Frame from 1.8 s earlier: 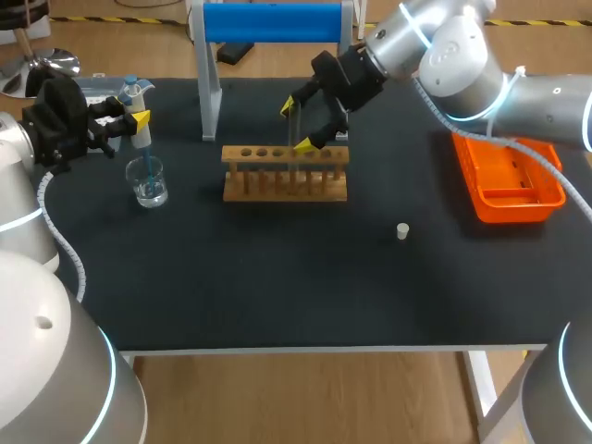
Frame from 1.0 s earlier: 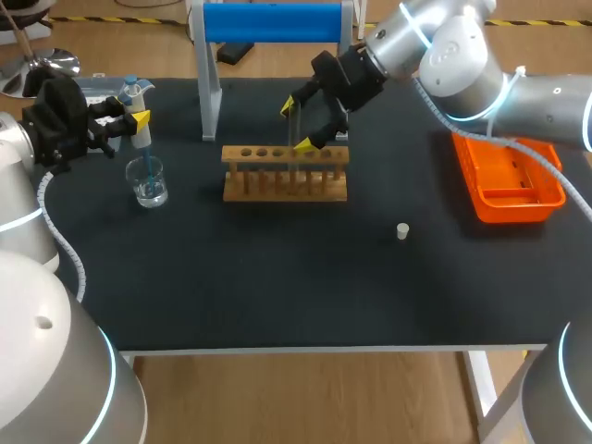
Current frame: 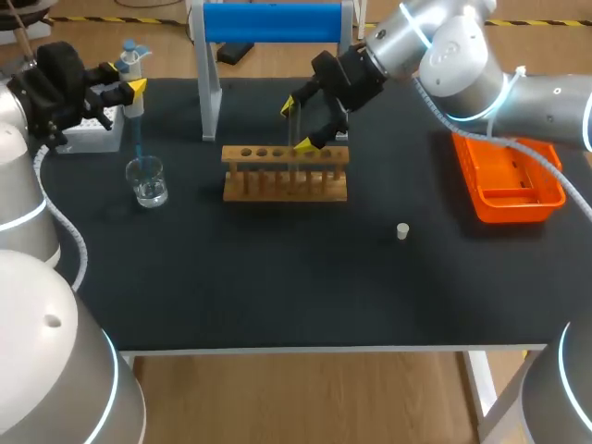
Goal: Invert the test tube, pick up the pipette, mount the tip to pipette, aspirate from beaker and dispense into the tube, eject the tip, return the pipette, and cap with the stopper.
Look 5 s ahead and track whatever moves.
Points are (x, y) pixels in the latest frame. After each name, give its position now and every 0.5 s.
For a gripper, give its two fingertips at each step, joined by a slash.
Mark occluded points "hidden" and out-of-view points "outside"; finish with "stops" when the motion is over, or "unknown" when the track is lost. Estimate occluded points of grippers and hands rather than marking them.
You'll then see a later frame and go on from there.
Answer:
white and blue pipette with tip: (134, 96) (167, 63) (221, 43) (255, 31) (262, 29) (274, 23) (294, 12) (304, 10) (305, 13) (303, 16) (301, 17)
robot's left gripper: (135, 71)/(144, 80) (168, 29)/(177, 39) (251, 0)/(258, 11) outside/(268, 5) outside/(268, 5) outside outside outside outside outside outside

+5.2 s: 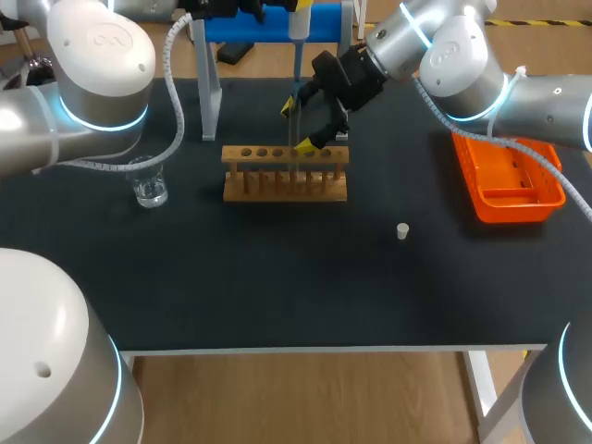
white and blue pipette with tip: (300, 18) (297, 16) (299, 8) (299, 12) (299, 19) (300, 21) (300, 22) (296, 24) (296, 27) (297, 29) (299, 31)
robot's left gripper: outside outside outside outside outside outside outside outside/(310, 2) outside outside/(311, 3) outside/(313, 8)

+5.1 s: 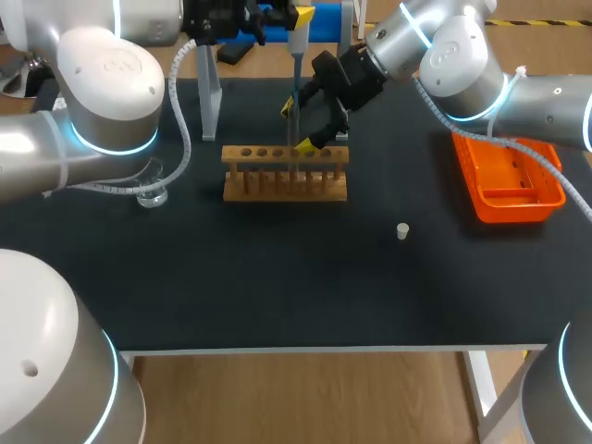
white and blue pipette with tip: (299, 31) (298, 37) (299, 42) (299, 44) (300, 47) (301, 49) stops
robot's left gripper: outside/(313, 9) (306, 5)/(312, 15) (307, 10)/(313, 20) (307, 14)/(313, 23) (308, 16)/(314, 26) (309, 19)/(315, 29) (312, 23)/(317, 33) stops

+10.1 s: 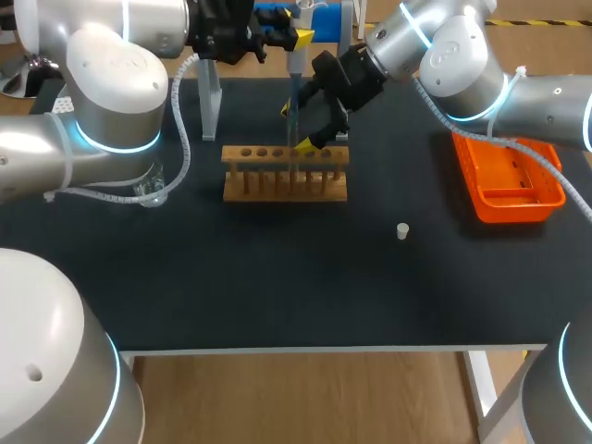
robot's right gripper: (294, 151)/(282, 119) (294, 151)/(282, 119) (300, 146)/(287, 114) (340, 133)/(329, 96) (363, 125)/(357, 84) (364, 77)/(362, 35) (351, 20)/outside outside outside outside outside

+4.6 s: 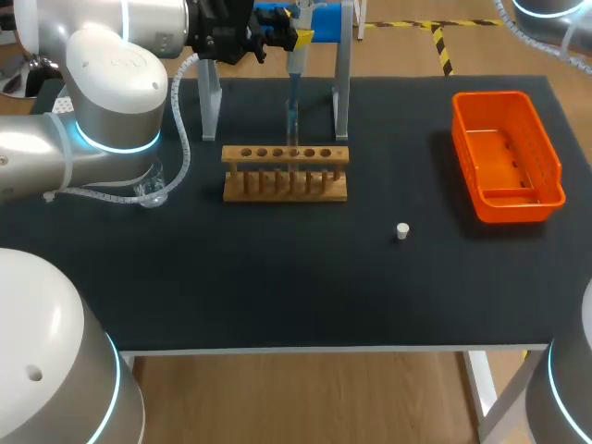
robot's right gripper: outside outside outside outside outside outside outside outside outside (365, 41)/(357, 18) (362, 100)/(353, 73)

